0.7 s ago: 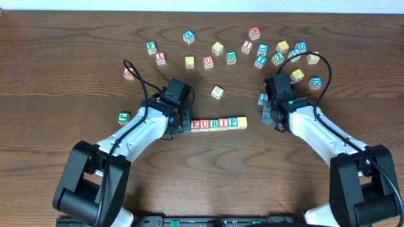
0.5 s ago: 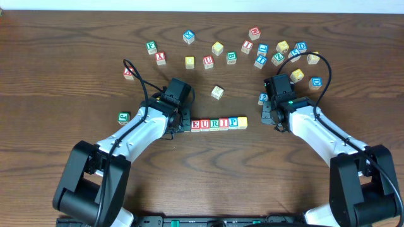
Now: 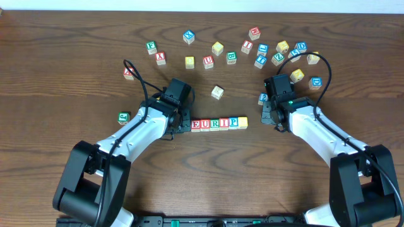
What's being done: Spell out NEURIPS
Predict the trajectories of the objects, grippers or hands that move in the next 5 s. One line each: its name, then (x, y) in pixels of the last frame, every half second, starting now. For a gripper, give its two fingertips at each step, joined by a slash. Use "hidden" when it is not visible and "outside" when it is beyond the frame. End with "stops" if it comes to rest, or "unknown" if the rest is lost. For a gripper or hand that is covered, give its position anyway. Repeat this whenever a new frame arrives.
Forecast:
robot's left gripper: (178, 125)/(179, 125) (172, 125)/(173, 125) (171, 125)/(172, 125) (170, 124)/(171, 124) (151, 116)/(152, 116) (139, 103)/(143, 102) (127, 108)/(158, 104) stops
robot's right gripper: (276, 114)/(276, 114) (276, 114)/(276, 114) (276, 114)/(276, 114) (276, 114)/(276, 114) (276, 114)/(277, 114) (277, 92)/(280, 92) (276, 80)/(312, 82) (276, 85)/(313, 87) stops

